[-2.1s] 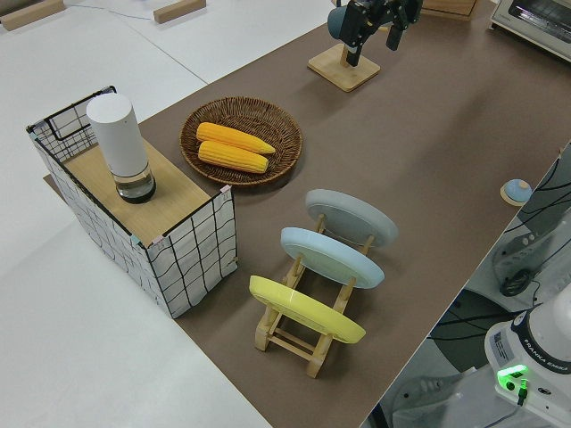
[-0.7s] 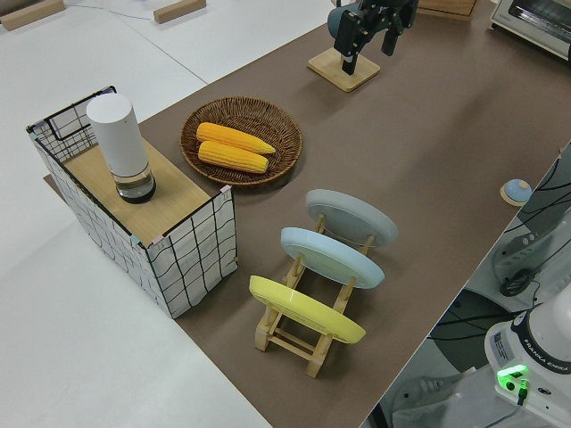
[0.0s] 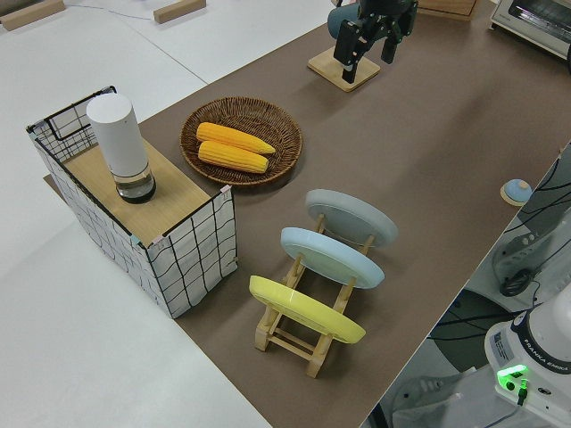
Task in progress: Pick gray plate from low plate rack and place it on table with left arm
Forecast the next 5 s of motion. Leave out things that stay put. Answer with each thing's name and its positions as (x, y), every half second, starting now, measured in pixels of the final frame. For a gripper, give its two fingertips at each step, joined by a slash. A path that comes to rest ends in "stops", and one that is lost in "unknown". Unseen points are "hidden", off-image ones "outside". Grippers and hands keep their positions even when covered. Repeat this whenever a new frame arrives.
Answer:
robot's left gripper: (384, 61)/(349, 79) (381, 77)/(345, 93) (370, 104)/(331, 124) (374, 125)/(335, 145) (369, 151)/(331, 170) (364, 168)/(328, 189) (358, 184)/(323, 206) (356, 194)/(322, 216) (352, 200)/(325, 217) (341, 209)/(334, 214) (339, 209)/(335, 212)

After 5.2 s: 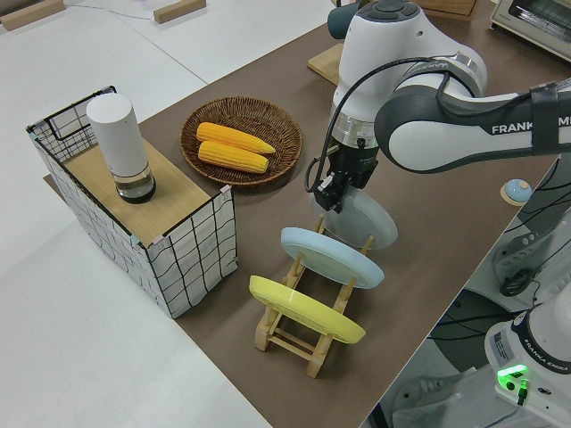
gray plate: (354, 217) (361, 198) (368, 180) (388, 164) (417, 148) (415, 153) (413, 159) (405, 170) (401, 177) (399, 183) (399, 185)
robot's left gripper: (339, 209)/(335, 212) (341, 199)/(337, 202) (349, 168)/(345, 170) (375, 151)/(371, 153) (396, 139)/(393, 143) (397, 139)/(394, 142) (395, 154)/(392, 157) (389, 163)/(386, 167) (385, 173)/(382, 176) (382, 178)/(380, 181) (382, 181)/(380, 184)

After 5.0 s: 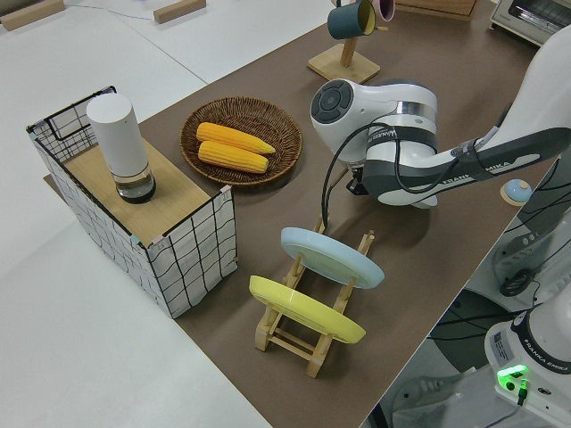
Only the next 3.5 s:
robot's left gripper: (382, 181)/(380, 184) (385, 179)/(382, 182) (390, 178)/(375, 192) (386, 162)/(357, 188) (376, 135)/(345, 161) (382, 73)/(350, 98) (393, 46)/(358, 69) (406, 41)/(376, 57)

